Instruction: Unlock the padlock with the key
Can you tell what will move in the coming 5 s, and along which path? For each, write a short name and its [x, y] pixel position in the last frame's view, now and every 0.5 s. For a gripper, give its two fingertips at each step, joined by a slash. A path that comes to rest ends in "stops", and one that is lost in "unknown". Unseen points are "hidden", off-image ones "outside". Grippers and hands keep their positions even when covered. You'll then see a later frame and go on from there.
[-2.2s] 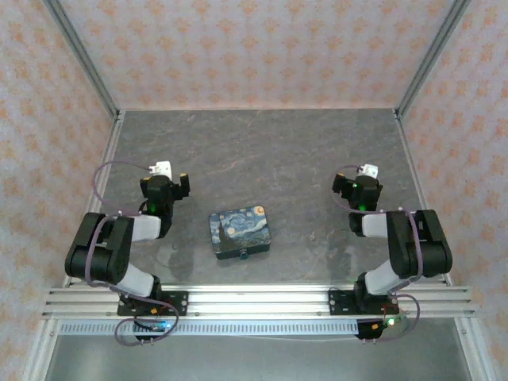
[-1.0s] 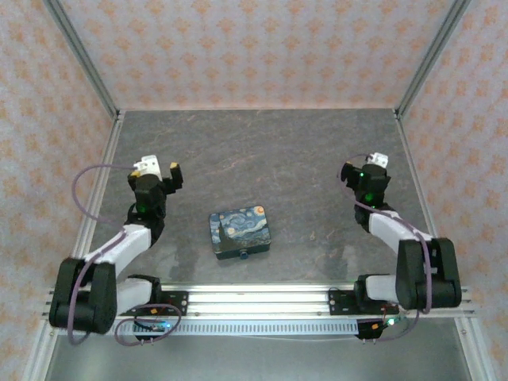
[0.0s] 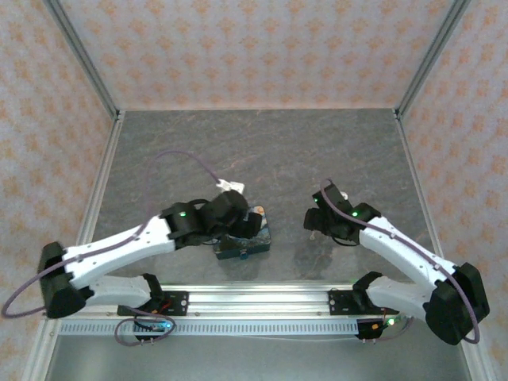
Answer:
Starry Night tin box: [240, 232] [240, 232] [243, 224] [250, 205] [253, 196] stops
small blue padlock: [244, 255] [244, 255] [247, 246] [253, 226] [256, 217] stops
small metal key: [312, 237] [312, 237] [312, 237] [312, 237] hidden hidden hidden hidden hidden [293, 208] [282, 195]
robot's left gripper: [226, 212]/[255, 218] [226, 221]/[253, 228] [229, 213]/[253, 219] [237, 186]/[260, 193] [238, 177]/[264, 187] [232, 183]/[259, 191] [232, 183]/[259, 191] [232, 183]/[259, 191] [229, 185]/[257, 188] [252, 193]/[269, 181] [270, 189]/[278, 178]
robot's right gripper: [312, 221]/[334, 226] [311, 225]/[334, 230] [311, 226]/[333, 231] [311, 230]/[330, 234] [313, 237]/[325, 239] [309, 238]/[318, 239] [311, 236]/[317, 237] [313, 237]/[315, 237] [312, 235]/[312, 235] [297, 205]/[297, 205] [286, 195]/[286, 195]

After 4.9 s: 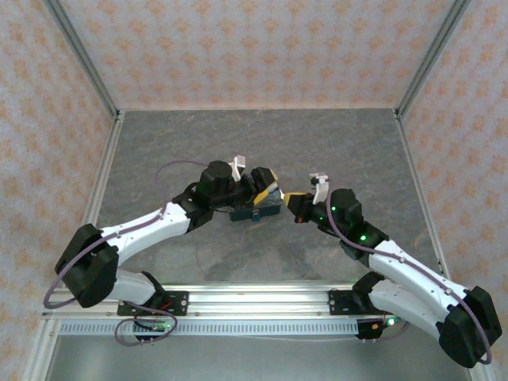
small metal key: [283, 195] [281, 194] [282, 192] [281, 183] [277, 172] [274, 171] [273, 170] [273, 170] [273, 169] [274, 171] [281, 177]
robot's left gripper: [267, 190]/[277, 178] [279, 188]/[285, 181] [281, 186]/[281, 186] [274, 171]/[274, 171] [273, 164]/[273, 164] [273, 162]/[273, 162] [273, 162]/[274, 162] [273, 162]/[274, 162] [273, 162]/[274, 162] [274, 162]/[274, 162] [269, 166]/[274, 166]
robot's right gripper: [287, 195]/[287, 195] [285, 194]/[285, 194] [285, 193]/[285, 193] [288, 181]/[293, 181] [280, 173]/[282, 173] [276, 175]/[278, 176] [276, 172]/[277, 173] [275, 171]/[276, 172] [275, 171]/[276, 172] [277, 172]/[277, 172] [280, 177]/[280, 177]

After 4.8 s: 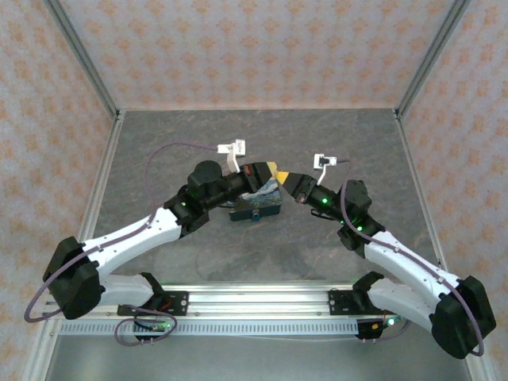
small blue padlock: [256, 217] [256, 217] [256, 217] [256, 217] [256, 217] [254, 218] [252, 219] [252, 219] [246, 221] stops
small metal key: [275, 172] [290, 184] hidden hidden hidden hidden hidden hidden hidden [276, 202] [267, 195]
robot's left gripper: [274, 164]/[274, 164] [253, 168]/[267, 168] [275, 181]/[293, 188] [276, 190]/[292, 198] [273, 200]/[289, 208] [270, 205]/[287, 213] [268, 204]/[286, 212] [276, 203]/[293, 211] [270, 208]/[287, 215] [250, 203]/[269, 209] [225, 215]/[243, 218]
robot's right gripper: [279, 174]/[279, 174] [289, 182]/[289, 182] [315, 200]/[315, 200] [323, 205]/[323, 205] [323, 207]/[323, 207] [322, 207]/[322, 207] [310, 207]/[310, 207] [313, 207]/[313, 207] [314, 209]/[314, 209] [289, 206]/[289, 206] [269, 197]/[269, 197]

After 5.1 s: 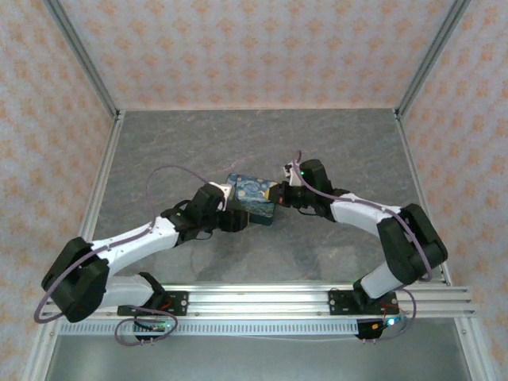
robot's left gripper: [228, 214]/[246, 217] [234, 216]/[250, 220] [239, 219]/[254, 224] [240, 218]/[252, 222] [246, 218]/[256, 222] [247, 218]/[256, 221] [247, 218]/[254, 220] [246, 218]/[255, 219] [248, 218]/[254, 218] stops

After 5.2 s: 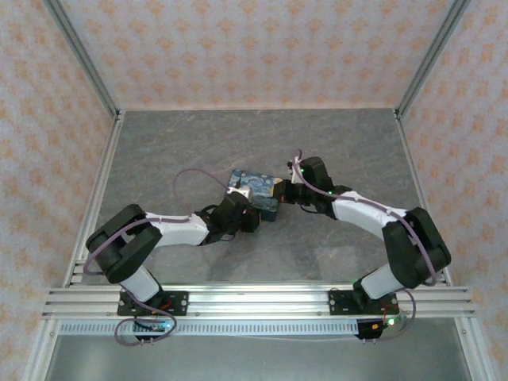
small metal key: [269, 189] [277, 201] [284, 220] [278, 221] [276, 215] [274, 215] [272, 213] [271, 212] [270, 211] stops
robot's left gripper: [252, 216]/[257, 217] [256, 215]/[261, 215] [257, 214]/[263, 213] [261, 213]/[266, 211] [264, 211]/[269, 209] stops
robot's right gripper: [273, 191]/[273, 191] [283, 199]/[283, 199] [288, 223]/[288, 223] [281, 224]/[281, 224] [280, 217]/[280, 217] [277, 219]/[277, 219] [276, 215]/[276, 215] [275, 214]/[275, 214] stops

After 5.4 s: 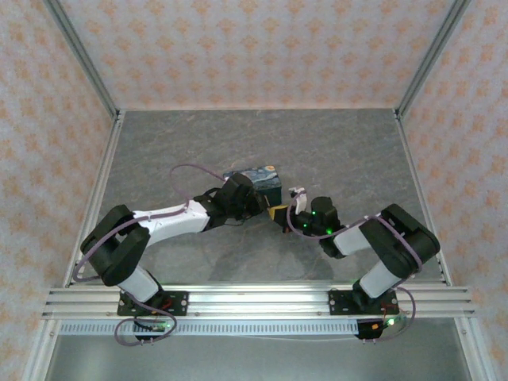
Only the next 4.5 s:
robot's left gripper: [262, 206]/[266, 204] [261, 206]/[266, 203] [261, 205]/[266, 203] [261, 204]/[266, 202] [261, 203]/[266, 200] [262, 201]/[267, 199] [263, 205]/[271, 201] [255, 211]/[267, 203] [249, 214]/[256, 207] [253, 213]/[259, 206]

